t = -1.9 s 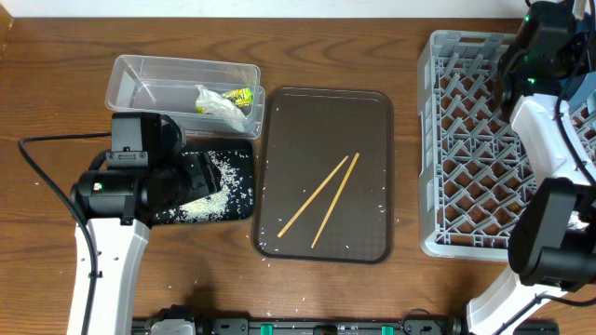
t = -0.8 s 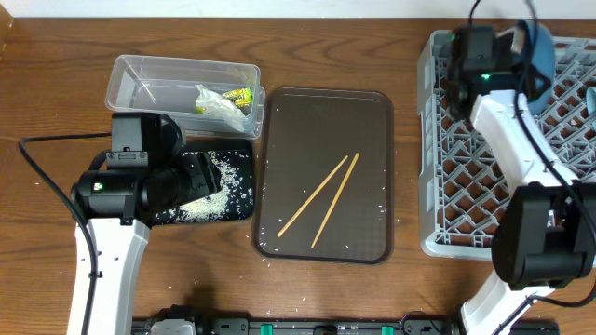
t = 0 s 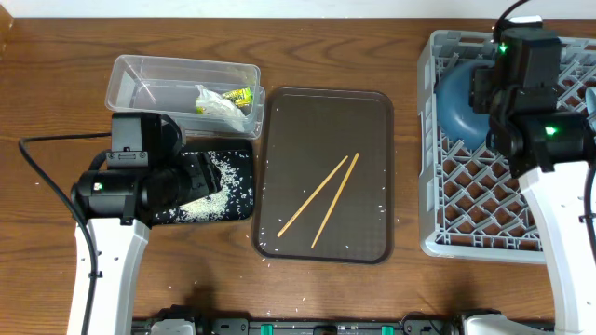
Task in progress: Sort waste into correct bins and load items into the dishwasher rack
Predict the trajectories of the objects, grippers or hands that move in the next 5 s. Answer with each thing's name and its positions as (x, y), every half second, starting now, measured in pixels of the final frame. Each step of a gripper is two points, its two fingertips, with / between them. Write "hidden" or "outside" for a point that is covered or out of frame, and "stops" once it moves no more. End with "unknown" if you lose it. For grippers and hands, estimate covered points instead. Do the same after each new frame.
wooden chopstick: (335, 200) (335, 200) (335, 200) (336, 201) (342, 204) (356, 194) (436, 162) (518, 153) (528, 174) (521, 184) (521, 184)
robot's right gripper: (484, 75)/(529, 72) (400, 104)/(433, 97) (338, 175)/(363, 173) (332, 187)/(359, 188) (338, 193)/(356, 194) (357, 188)/(357, 188) (434, 127)/(434, 127) (538, 132)/(538, 132) (538, 151)/(538, 151) (519, 147)/(549, 148) (409, 111)/(438, 106)

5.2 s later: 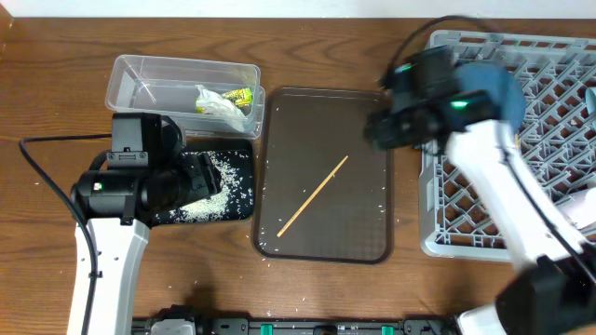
wooden chopstick: (313, 196) (313, 196) (338, 203) (406, 170) (502, 149) (538, 167) (528, 179) (521, 186) stops
robot's left gripper: (188, 189)/(218, 177) (188, 189)/(218, 177) (188, 189)/(218, 178) (188, 189)/(218, 178) (188, 189)/(218, 178) (188, 189)/(218, 178) (181, 193)/(223, 178) (175, 213)/(219, 204) (169, 223)/(216, 216) stops
robot's right gripper: (364, 136)/(389, 132) (316, 193)/(338, 192) (341, 189)/(341, 189) (388, 153)/(388, 153) (528, 130)/(528, 130) (530, 150)/(553, 151) (496, 139)/(531, 144) (481, 160)/(531, 169) (467, 202)/(518, 211) (464, 208)/(515, 217) (457, 209)/(509, 214)

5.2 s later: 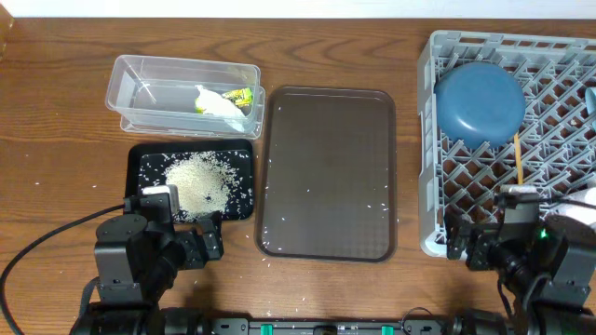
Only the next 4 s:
robot's left gripper: (169, 223)/(216, 216) (169, 223)/(216, 216) (169, 223)/(216, 216) (169, 223)/(217, 216) (169, 223)/(217, 216) (166, 221)/(214, 215) (172, 189)/(217, 189) (175, 192)/(220, 191) (176, 192)/(221, 192)
robot's right gripper: (447, 214)/(500, 213) (447, 208)/(506, 199) (439, 185)/(498, 175) (429, 195)/(480, 186) stops

